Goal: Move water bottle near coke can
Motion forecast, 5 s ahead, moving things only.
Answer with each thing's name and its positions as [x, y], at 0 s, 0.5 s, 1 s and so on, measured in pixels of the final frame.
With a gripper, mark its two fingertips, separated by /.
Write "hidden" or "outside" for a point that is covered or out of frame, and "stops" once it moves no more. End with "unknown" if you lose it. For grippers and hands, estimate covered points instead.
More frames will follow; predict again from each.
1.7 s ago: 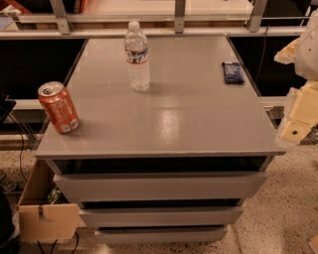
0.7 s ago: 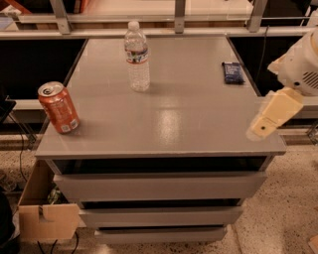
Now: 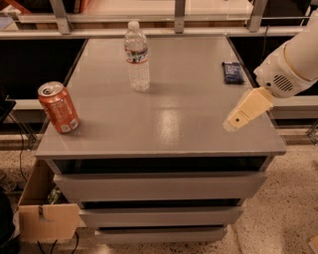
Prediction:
white robot gripper with yellow fingers: [228, 127]/[255, 72] [210, 118]/[243, 68] [192, 107]/[230, 63] [176, 96]/[216, 59] [164, 83]/[205, 53] [164, 84]/[204, 53] [159, 83]/[194, 52] [151, 81]/[181, 51] [139, 82]/[167, 50] [128, 83]/[155, 50] [122, 78]/[140, 53]

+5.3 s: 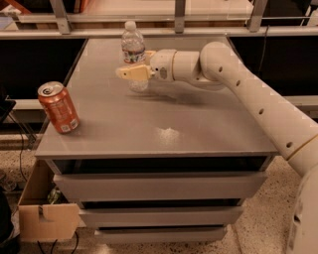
clear plastic water bottle: [135, 58] [134, 56] [132, 54] [126, 56] [120, 60] [114, 61] [100, 63] [89, 65] [89, 67] [90, 71] [87, 78]
white robot gripper with yellow fingers: [118, 73]/[129, 54] [119, 68]/[124, 56] [117, 67]/[121, 55] [111, 70]/[115, 57] [104, 75]/[109, 61] [98, 77]/[102, 62] [85, 80]/[89, 65] [75, 83]/[79, 68] [74, 85]/[78, 70] [75, 90]/[79, 75] [73, 96]/[77, 81]

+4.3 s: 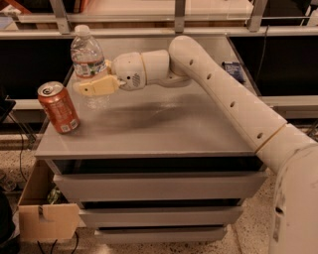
clear plastic water bottle: [90, 69] [88, 76] [85, 82] [84, 88] [87, 91] [91, 92] stops
white robot gripper with yellow fingers: [76, 87]/[79, 72] [74, 94]/[77, 79] [72, 101]/[75, 85] [72, 106]/[75, 91] [75, 110]/[77, 94] [79, 110]/[82, 94] [81, 109]/[84, 94] [81, 109]/[84, 94] [79, 113]/[83, 89] [93, 118]/[92, 85] [106, 123]/[102, 81]

